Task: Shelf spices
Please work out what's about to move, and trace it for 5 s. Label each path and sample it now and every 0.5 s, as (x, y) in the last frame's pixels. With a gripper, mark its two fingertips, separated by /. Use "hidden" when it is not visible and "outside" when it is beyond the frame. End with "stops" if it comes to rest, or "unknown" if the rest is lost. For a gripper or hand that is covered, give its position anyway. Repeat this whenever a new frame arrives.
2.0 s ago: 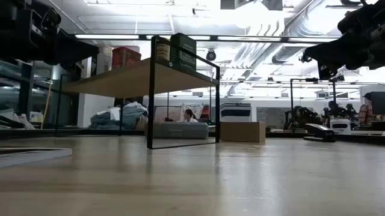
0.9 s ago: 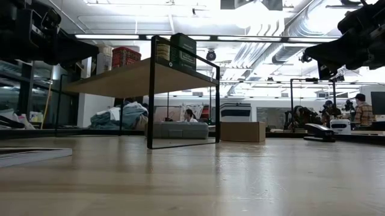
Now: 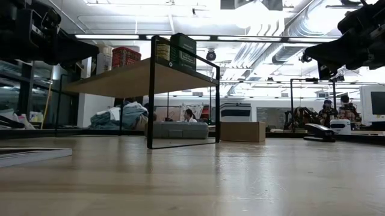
red spice tin: (126, 61) (126, 61) (126, 61) (126, 61) (126, 61) (126, 61) (126, 61) (127, 61) (130, 62) (132, 63) (134, 64)
yellow spice jar: (161, 53) (161, 53) (161, 53) (161, 53) (161, 53) (162, 53) (162, 53) (163, 53) (164, 55) (166, 56) (167, 58)
green spice tin: (183, 52) (183, 52) (183, 52) (183, 52) (183, 52) (183, 52) (184, 52) (185, 53) (187, 55) (190, 57) (192, 59)
robot's left gripper: (99, 51)/(99, 51) (99, 51)/(99, 51) (99, 51)/(99, 51) (99, 51)/(99, 51) (100, 43)/(100, 43) outside outside (81, 12)/(81, 12) (75, 32)/(75, 32) (87, 20)/(87, 20) (81, 31)/(81, 31)
robot's right gripper: (305, 53)/(305, 53) (305, 53)/(305, 53) (306, 12)/(306, 12) outside outside outside (243, 7)/(243, 7) (224, 76)/(224, 76) (216, 74)/(216, 74) (229, 80)/(229, 80) (240, 65)/(240, 65)

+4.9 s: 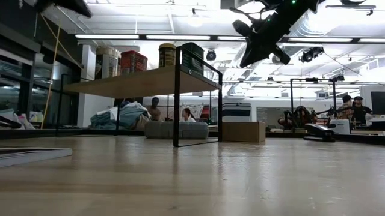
wooden shelf with black frame: (148, 89) (148, 89) (148, 89) (149, 89) (157, 88) (167, 87) (174, 86) (177, 85) (179, 84) stops
large jar with tan lid: (106, 65) (106, 64) (105, 64) (99, 68) (105, 69) (115, 66) (122, 64) (126, 62) (131, 60) (134, 59) (134, 59)
red spice tin: (134, 64) (134, 64) (134, 64) (134, 64) (143, 62) (155, 60) (163, 58) (169, 57) (174, 55) (177, 55) (177, 55)
yellow spice jar: (167, 58) (167, 58) (167, 58) (168, 57) (177, 56) (190, 55) (199, 54) (204, 53) (210, 52) (213, 51) (213, 51)
green spice tin: (192, 59) (192, 59) (192, 59) (193, 59) (205, 57) (222, 56) (234, 54) (241, 53) (249, 51) (253, 50) (253, 50)
orange spice bottle with black cap: (115, 67) (115, 67) (115, 67) (115, 67) (118, 66) (123, 65) (128, 63) (130, 62) (132, 60) stops
robot's left gripper: (90, 20)/(90, 20) (72, 58)/(72, 58) (71, 70)/(71, 70) (68, 73)/(68, 73) (67, 87)/(67, 87) (75, 77)/(75, 77) (80, 74)/(80, 74) (77, 69)/(77, 69) (73, 65)/(73, 65) (83, 64)/(83, 64) (82, 33)/(82, 33)
robot's right gripper: (240, 66)/(240, 66) (239, 65)/(239, 65) (236, 63)/(236, 63) (236, 63)/(236, 63) (236, 63)/(236, 63) (236, 63)/(236, 63) (236, 63)/(236, 63) (239, 47)/(239, 47) (286, 64)/(286, 64) (271, 74)/(271, 74) (269, 73)/(269, 73)

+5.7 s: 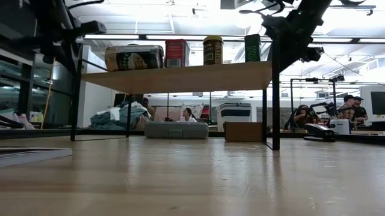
wooden shelf with black frame: (181, 84) (182, 84) (179, 85) (170, 85) stops
yellow spice jar: (213, 51) (214, 52) (213, 53) (206, 55) stops
green spice tin: (253, 50) (255, 52) (252, 54) (244, 56) (244, 56) (244, 56) (246, 57) stops
orange spice bottle with black cap: (133, 59) (133, 58) (131, 58) (125, 58) (125, 58) (125, 58) (124, 57) (122, 55) stops
brown cardboard box: (244, 132) (243, 132) (240, 132) (232, 131) stops
robot's left gripper: (78, 76)/(78, 76) (77, 77)/(77, 77) (79, 71)/(79, 71) (93, 59)/(93, 59) (94, 29)/(94, 29) (70, 56)/(70, 56) (71, 65)/(71, 65) (64, 63)/(64, 63) (54, 56)/(54, 56) (97, 1)/outside outside
robot's right gripper: (273, 75)/(273, 75) (269, 76)/(269, 76) (256, 80)/(256, 80) (254, 80)/(254, 80) (254, 80)/(254, 80) (253, 80)/(253, 80) (254, 81)/(254, 81) (254, 81)/(254, 81) (256, 81)/(256, 81) (263, 69)/(263, 69) (259, 63)/(259, 63)

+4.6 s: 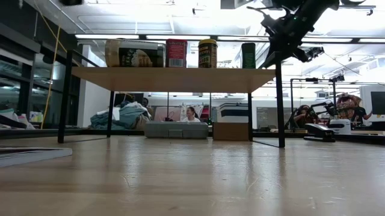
large jar with tan lid: (135, 55) (135, 55) (135, 55) (136, 54) (138, 54) (156, 4) hidden hidden (167, 1) hidden hidden
robot's left gripper: outside (142, 3)/outside (131, 42)/(124, 30) (127, 55)/(119, 48) (124, 61)/(119, 60) (156, 3)/(150, 0) outside outside outside outside outside
robot's right gripper: (263, 68)/(263, 68) (259, 63)/(259, 63) (259, 63)/(259, 63) (259, 63)/(259, 63) (253, 54)/(253, 54) outside outside outside outside outside outside

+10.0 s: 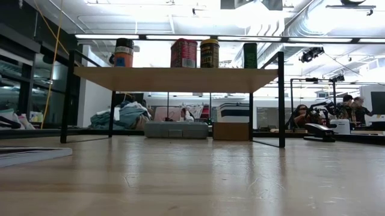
large jar with tan lid: hidden hidden hidden hidden hidden hidden (78, 19) (39, 83) (35, 104) (37, 106) (38, 106)
robot's left gripper: outside outside outside outside outside outside outside (42, 78)/(19, 71) (56, 86)/(26, 78) (84, 22)/(71, 6) (119, 27)/(124, 18)

